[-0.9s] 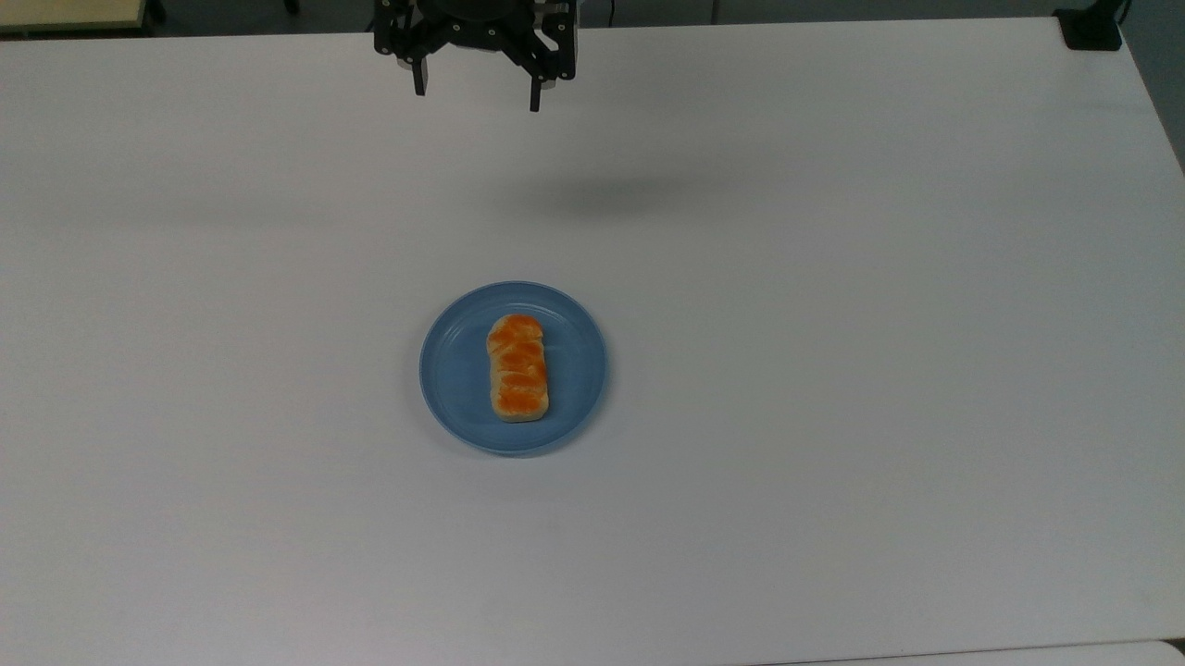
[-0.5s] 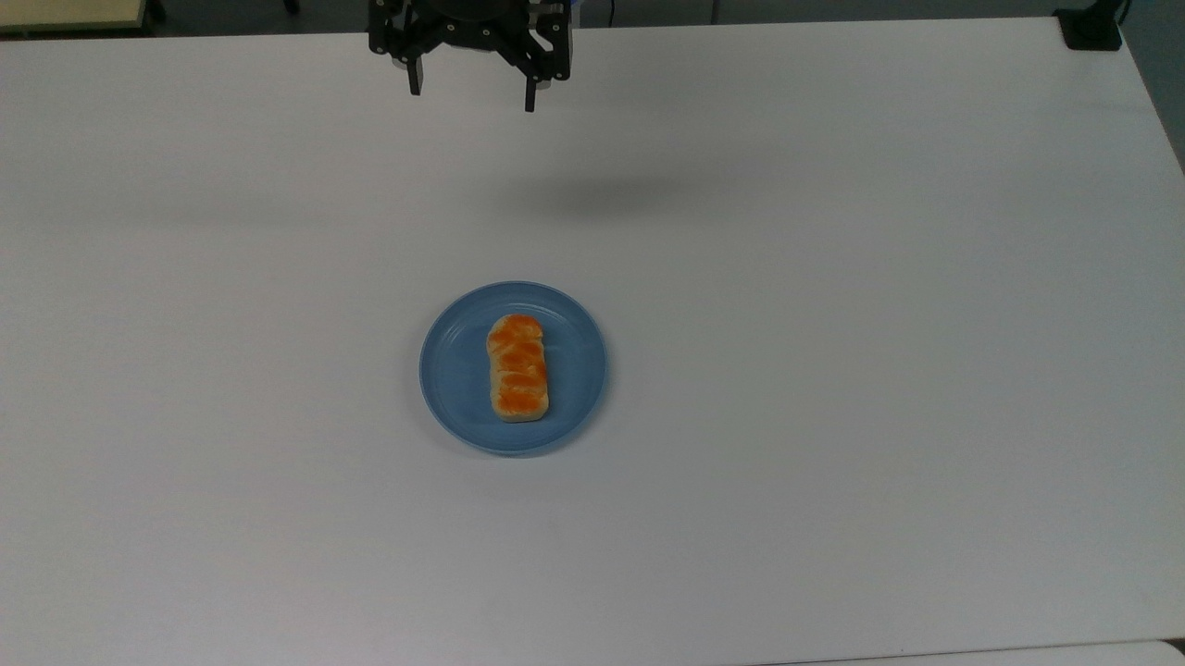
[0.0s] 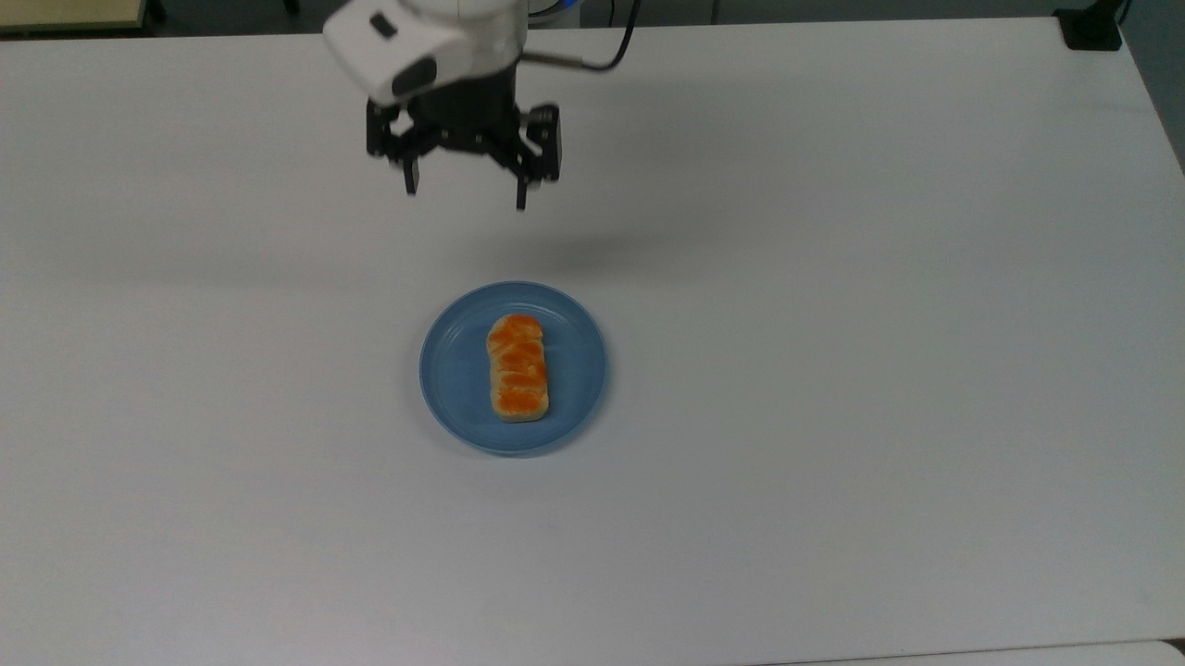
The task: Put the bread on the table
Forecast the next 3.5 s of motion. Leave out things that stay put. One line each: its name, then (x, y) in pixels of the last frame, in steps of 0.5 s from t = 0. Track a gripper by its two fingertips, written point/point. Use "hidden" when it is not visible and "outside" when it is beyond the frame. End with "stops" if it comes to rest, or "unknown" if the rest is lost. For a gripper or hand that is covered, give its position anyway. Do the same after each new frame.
orange glazed bread: (518, 368) (518, 369) (513, 376) (504, 362) (496, 275) (496, 213) stops
gripper: (417, 183)/(516, 196) (444, 330)/(530, 339) (476, 363)/(554, 372) (501, 377)/(527, 380) (485, 268)/(507, 268) (477, 211)/(508, 209) (456, 211)/(529, 206) (476, 187)/(558, 186)

